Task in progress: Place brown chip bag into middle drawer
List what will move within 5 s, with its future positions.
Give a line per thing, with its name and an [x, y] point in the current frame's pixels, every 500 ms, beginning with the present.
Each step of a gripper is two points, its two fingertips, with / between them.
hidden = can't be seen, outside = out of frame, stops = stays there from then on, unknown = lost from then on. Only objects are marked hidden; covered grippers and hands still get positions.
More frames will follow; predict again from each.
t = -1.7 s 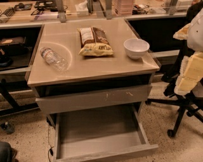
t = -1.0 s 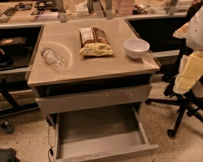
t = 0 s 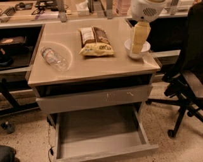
robot gripper with yellow fingers: [134, 57]/[128, 14] [120, 47]/[115, 11] [115, 44]/[110, 11] [114, 44]/[109, 13] [113, 44]/[108, 15] [109, 46]/[105, 18] [104, 48]/[101, 21] [100, 52]/[97, 25] [100, 55]/[96, 28] [101, 57]/[97, 31] [101, 58]/[98, 32]

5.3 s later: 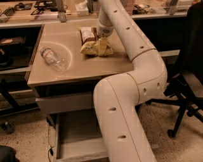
brown chip bag: [95, 41] [95, 40] [94, 39] [94, 38] [93, 37] [95, 40] [95, 40] [94, 40] [96, 41] [99, 48] [102, 55]
robot gripper with yellow fingers: [101, 56]/[98, 34] [101, 52]/[98, 38] [100, 49]/[99, 41] [100, 47]/[99, 42] [101, 45]/[99, 41] [103, 44]/[102, 40] [103, 42]/[102, 39] [104, 40]/[102, 36] [106, 38]/[104, 34] [109, 46]/[107, 42] [112, 54]/[110, 50]

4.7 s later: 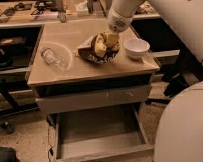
brown chip bag: [99, 48] [103, 58] [105, 63] [108, 67] [113, 75] [114, 87] [114, 99] [113, 109] [111, 114] [110, 118] [108, 118]
robot gripper with yellow fingers: [109, 47]/[107, 43] [113, 58]/[111, 53] [115, 63]/[113, 58] [119, 67]/[116, 62] [124, 76]/[121, 71] [124, 85]/[121, 81] [125, 95]/[122, 90] [122, 105]/[119, 100] [120, 110]/[117, 106] [118, 114]/[115, 110] [116, 115]/[114, 111]

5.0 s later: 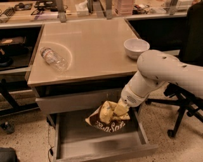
brown chip bag: [108, 118] [105, 118] [102, 118] [101, 121] [101, 124] [101, 126] [100, 124] [99, 121] [99, 122] [99, 124] [99, 125]
robot gripper with yellow fingers: [116, 115]/[114, 111] [113, 115]/[111, 112] [109, 116]/[107, 112] [108, 118]/[106, 115] [108, 121]/[105, 117] [107, 123]/[105, 119] [106, 122]/[104, 119] [104, 120]/[103, 117] [104, 121]/[102, 117] [104, 125]/[103, 122] [104, 126]/[103, 123]

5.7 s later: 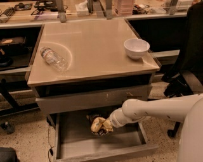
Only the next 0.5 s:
brown chip bag: [100, 125] [99, 132]
robot gripper with yellow fingers: [104, 127]/[103, 122] [100, 131]/[101, 120]

